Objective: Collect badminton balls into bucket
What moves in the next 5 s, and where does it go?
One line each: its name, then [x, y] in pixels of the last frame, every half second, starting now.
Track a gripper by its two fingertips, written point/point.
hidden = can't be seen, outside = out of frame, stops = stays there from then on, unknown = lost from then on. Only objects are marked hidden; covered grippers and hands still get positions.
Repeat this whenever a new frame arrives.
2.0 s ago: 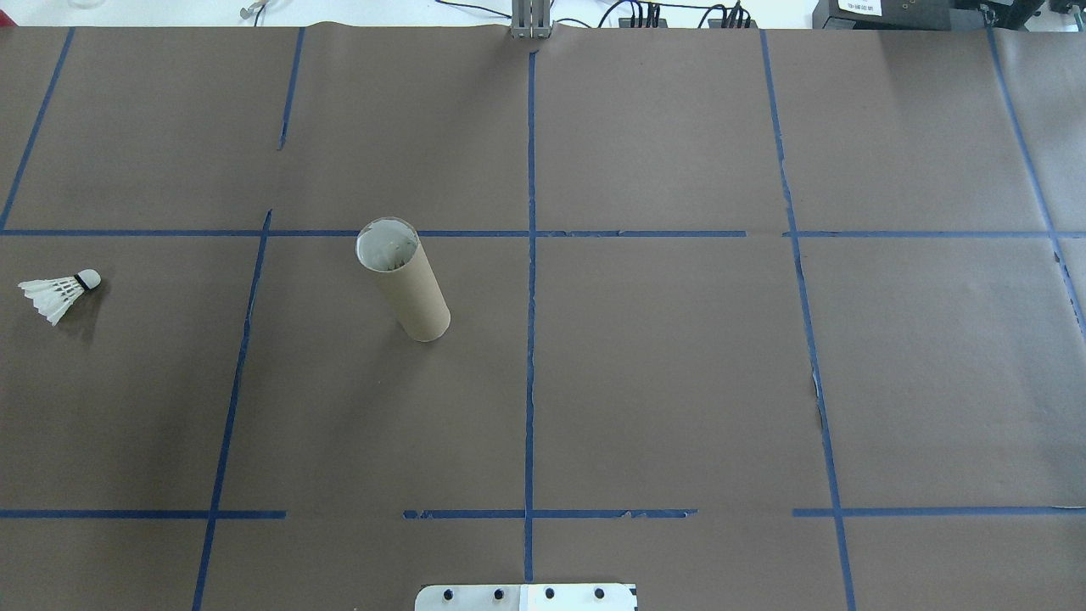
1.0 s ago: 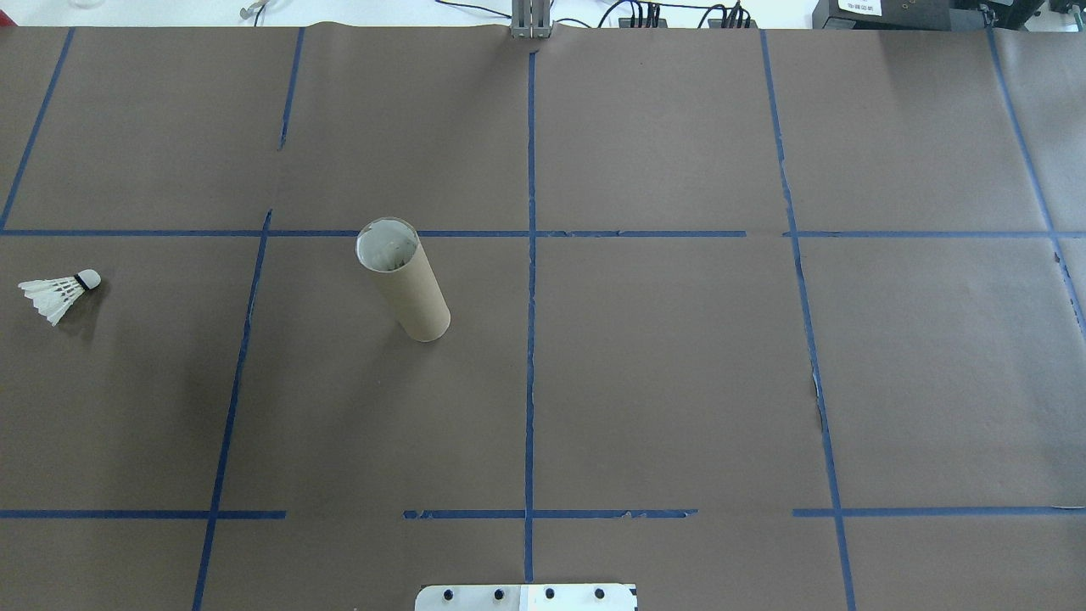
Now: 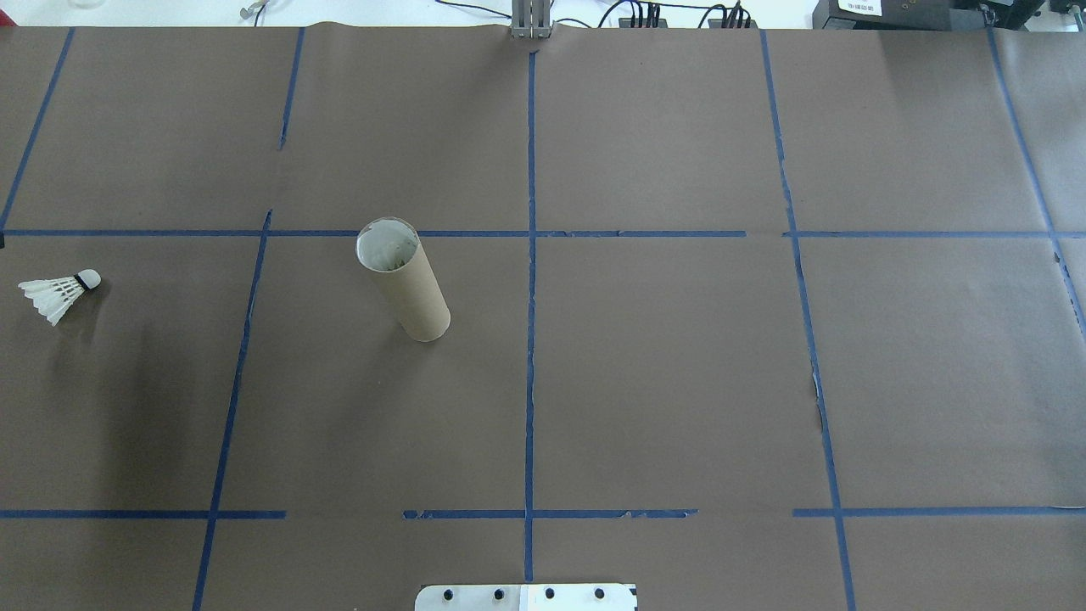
white feather shuttlecock: [59, 294] [59, 294] [59, 294] [59, 294] [59, 294] [68, 295] [97, 290] [125, 270] [115, 214] [105, 195] [125, 180]
black robot gripper: outside outside [51, 275]/[15, 311] [71, 284]/[36, 316] [84, 277]/[40, 305] [84, 282]/[74, 290] [106, 281]/[97, 287] [134, 260]/[124, 267] [127, 206]/[117, 211] [116, 188]/[107, 193] [143, 172]/[132, 176]

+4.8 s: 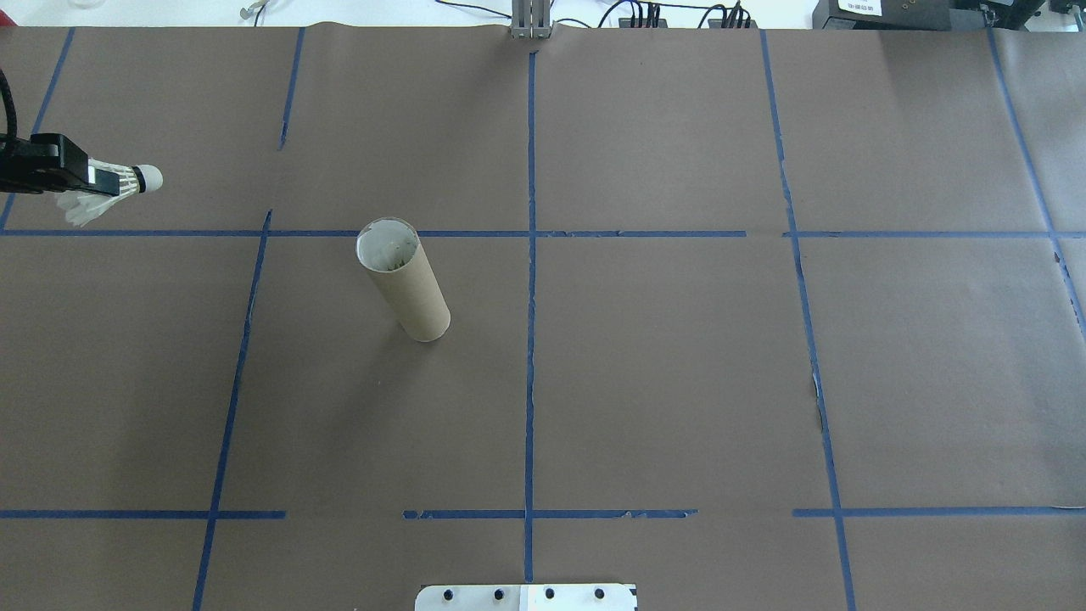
white feather shuttlecock: [103, 188] [156, 168] [236, 192] [311, 161] [312, 163] hidden hidden hidden [387, 244] stops
black robot gripper: [119, 182]/[109, 185] [177, 158]/[166, 163] [262, 187]/[248, 191] [337, 165]/[324, 165] [334, 168]/[321, 166] [368, 212]/[355, 209] [396, 240]/[383, 235] [404, 250]/[382, 241] [384, 237]/[359, 226] [314, 200]/[295, 190] [200, 155]/[185, 144]

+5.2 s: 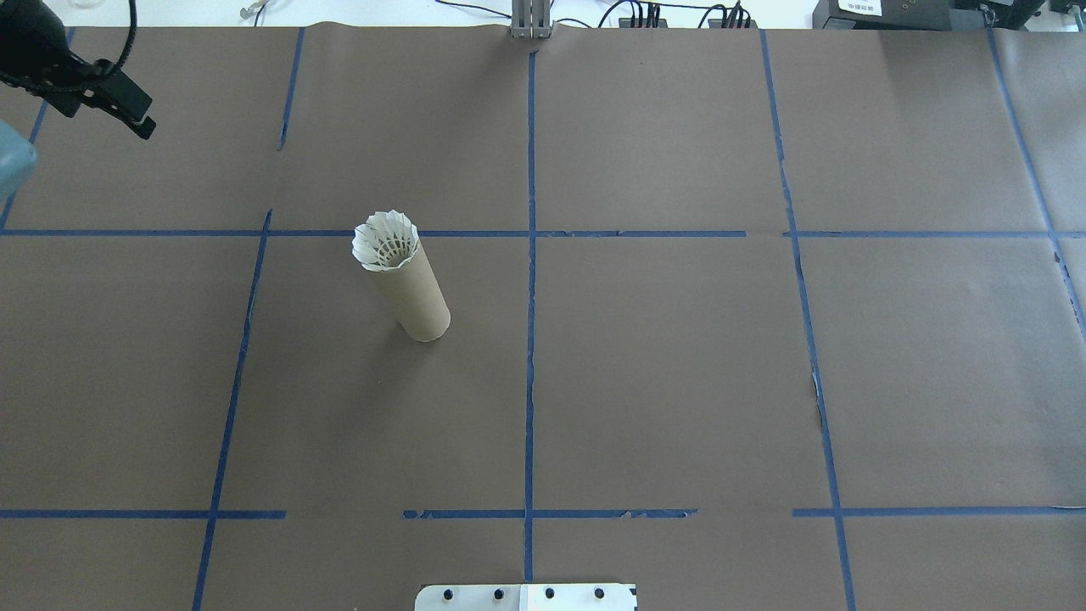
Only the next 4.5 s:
black robot gripper: [148, 132]/[134, 120] [5, 127]/[0, 122] outside outside outside outside outside outside outside outside

